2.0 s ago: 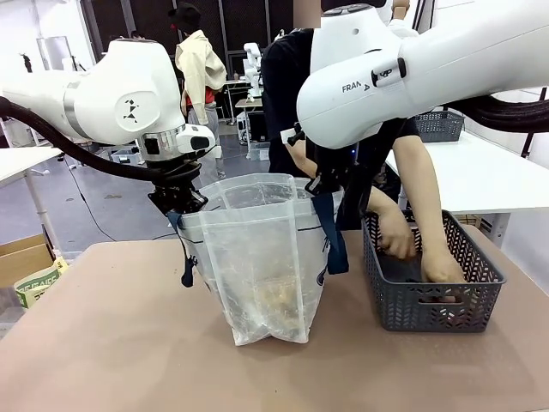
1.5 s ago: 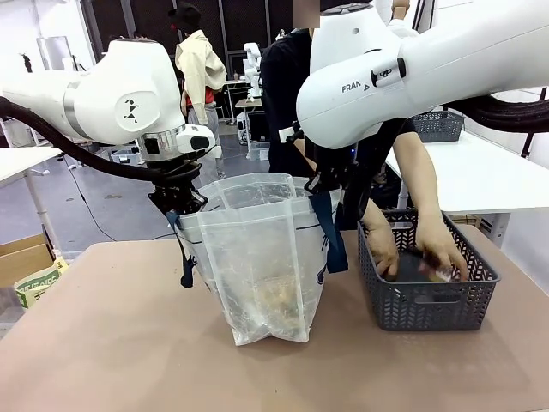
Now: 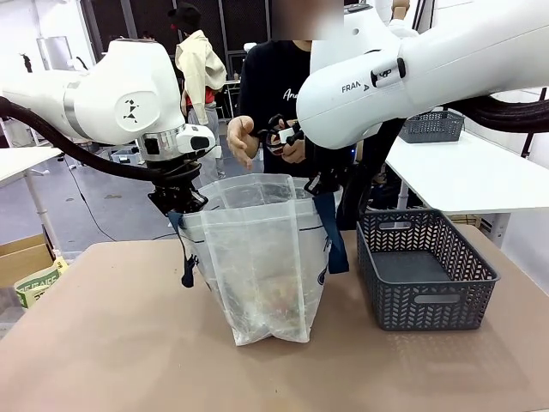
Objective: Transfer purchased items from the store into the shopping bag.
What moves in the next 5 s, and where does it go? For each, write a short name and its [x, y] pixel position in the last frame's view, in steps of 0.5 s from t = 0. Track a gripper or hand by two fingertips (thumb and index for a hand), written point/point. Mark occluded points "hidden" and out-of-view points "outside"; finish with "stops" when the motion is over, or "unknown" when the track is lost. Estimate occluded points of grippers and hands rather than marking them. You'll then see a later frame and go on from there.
dark gray perforated basket: [425, 270] [425, 270] [425, 270] [425, 270] [425, 270] [425, 270] [424, 264] [421, 256] [418, 247] [437, 199] [461, 168]
black-handled scissors: [278, 136] [259, 158] [248, 194] hidden hidden hidden hidden hidden hidden hidden hidden
small red, white and yellow item: [279, 142] [266, 167] [257, 198] [272, 272] [280, 305] stops
hand on the left: [250, 127]/[251, 167] [253, 147]/[253, 170] [258, 170]/[258, 183] [273, 175]/[276, 186] outside outside outside outside outside [398, 149]/[402, 174] [419, 145]/[430, 171]
hand on the right: [280, 134]/[282, 154] [258, 151]/[270, 167] [239, 189]/[259, 197] [251, 157]/[261, 168] [320, 181]/[326, 193] [370, 212]/[376, 222] [377, 208]/[385, 218] [380, 203]/[390, 213] [383, 198]/[394, 208] [393, 163]/[401, 175] [412, 141]/[422, 151]
robot's left gripper: [187, 235]/[187, 235] [187, 235]/[187, 235] [187, 235]/[187, 235] [187, 235]/[187, 235] [187, 235]/[187, 235] [187, 235]/[187, 235] [187, 235]/[187, 235] [187, 235]/[187, 235] [187, 235]/[187, 235] [187, 235]/[187, 235] [207, 229]/[207, 229]

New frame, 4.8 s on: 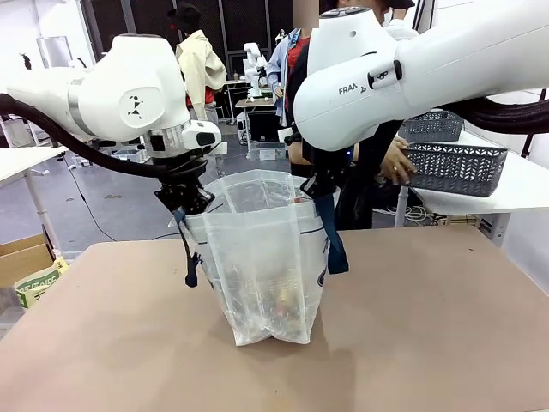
translucent white shopping bag with navy handles: [261, 255] [261, 255] [262, 256] [262, 256] [262, 257] [263, 257] [265, 258] [269, 261] stops
dark gray perforated basket: [453, 169] [473, 167] [493, 165] [498, 164] stops
hand on the left: [407, 143]/[416, 171] [437, 148]/[450, 171] [468, 152]/[485, 171] [478, 152]/[491, 173] [434, 172]/[436, 188] [384, 214]/[378, 224] [371, 232]/[364, 242] [373, 230]/[366, 241] [377, 228]/[371, 239] stops
hand on the right: [401, 140]/[411, 151] [428, 144]/[439, 151] [454, 148]/[466, 152] [456, 144]/[469, 149] outside outside outside outside outside outside outside
robot's left gripper: [193, 233]/[193, 233] [225, 230]/[225, 230] [233, 229]/[233, 229] [233, 229]/[233, 229] [233, 229]/[233, 229] [239, 229]/[239, 229] [248, 231]/[248, 231] [253, 230]/[253, 230] [264, 230]/[255, 229] [273, 226]/[251, 224] [278, 222]/[249, 222]
robot's right gripper: [327, 212]/[326, 213] [306, 212]/[306, 212] [300, 212]/[299, 212] [297, 213]/[297, 213] [294, 213]/[293, 213] [293, 213]/[292, 213] [286, 212]/[285, 212] [283, 210]/[283, 210] stops

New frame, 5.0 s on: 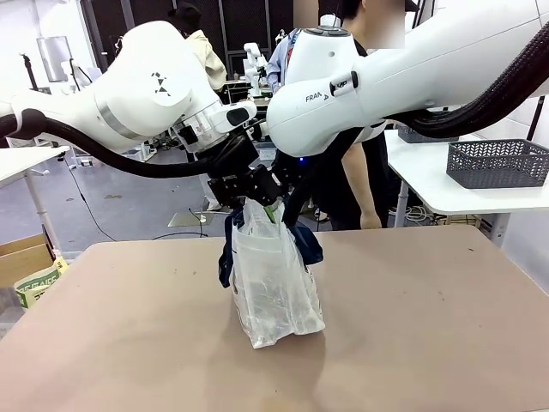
dark gray perforated basket: [430, 127] [431, 135] [456, 146] [461, 146] stops
hand on the left: [380, 228]/[375, 239] [375, 226]/[370, 237] [374, 225]/[369, 235] [376, 224]/[370, 235] [375, 225]/[368, 236] [372, 226]/[366, 237] [370, 228]/[363, 238] [368, 228]/[362, 238] [361, 227]/[355, 236] [340, 219]/[336, 226] [325, 210]/[323, 219]
hand on the right: outside [408, 128]/[419, 131] [432, 144]/[445, 144] [436, 143]/[449, 144] outside outside outside outside outside outside [318, 196]/[326, 202]
robot's left gripper: [278, 222]/[249, 222] [280, 213]/[251, 215] [280, 215]/[251, 218] [281, 225]/[252, 228] [283, 232]/[254, 233] [280, 233]/[265, 233] [273, 232]/[272, 232] [270, 230]/[270, 230] [269, 230]/[268, 230] [264, 229]/[264, 229] [262, 229]/[262, 229]
robot's right gripper: [283, 208]/[282, 208] [283, 209]/[282, 209] [281, 210]/[280, 210] [279, 212]/[279, 212] [280, 211]/[280, 211] [280, 210]/[279, 210] [278, 208]/[277, 208] [275, 205]/[274, 205] [282, 196]/[271, 193] [310, 185]/[278, 177] [340, 181]/[304, 176]

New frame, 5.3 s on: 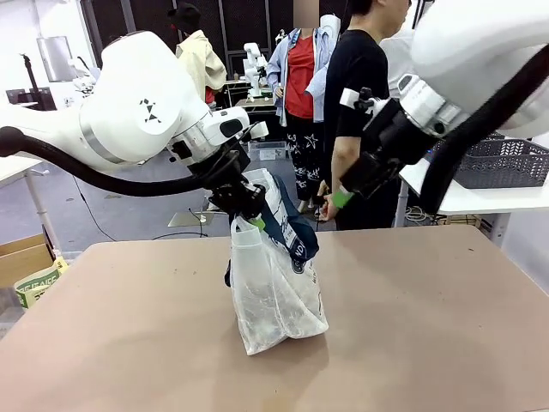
translucent white shopping bag with navy handles: [274, 264] [275, 264] [275, 264] [275, 264] [275, 264] [267, 261] [252, 251] [213, 216] [175, 187] [142, 182] [125, 181]
hand on the right: [318, 195]/[325, 201] [312, 204]/[319, 207] [315, 207]/[322, 209] [317, 209]/[323, 210] stops
robot's left gripper: [261, 230]/[261, 230] [262, 231]/[262, 231] [262, 231]/[262, 231] [262, 231]/[262, 231] [262, 231]/[262, 231] [262, 231]/[262, 231] [247, 210]/[246, 209] [223, 173]/[223, 172] [169, 144]/[168, 144] [127, 131]/[127, 130] [117, 141]/[117, 141]
robot's right gripper: [360, 196]/[334, 202] [384, 194]/[366, 209] [399, 187]/[378, 207] stops

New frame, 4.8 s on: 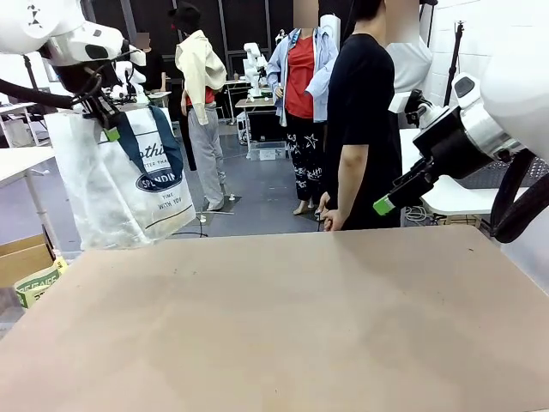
translucent white shopping bag with navy handles: [123, 179] [123, 189] [104, 208] [79, 221] [79, 244] [81, 251] [80, 254] stops
robot's left gripper: [115, 138]/[114, 138] [119, 144]/[119, 144] [96, 167]/[96, 167] [68, 178]/[68, 178] [69, 199]/[68, 199] [69, 214]/[68, 214] [69, 215]/[67, 213] [78, 211]/[64, 200] [86, 204]/[62, 186] [96, 188]/[72, 169] [102, 182]/[80, 164]

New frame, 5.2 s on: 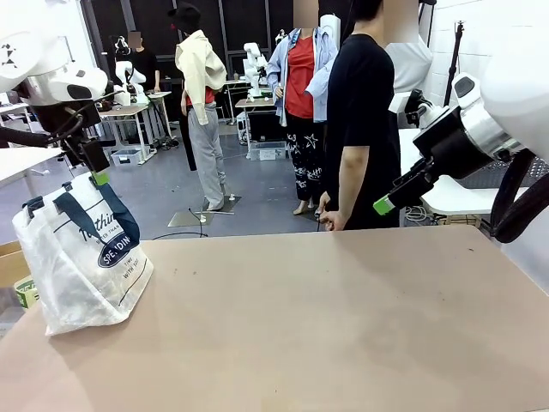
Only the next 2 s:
robot's left gripper: [102, 183]/[79, 165] [103, 185]/[81, 168] [135, 189]/[128, 177] [140, 183]/[148, 175] [137, 179]/[145, 166]

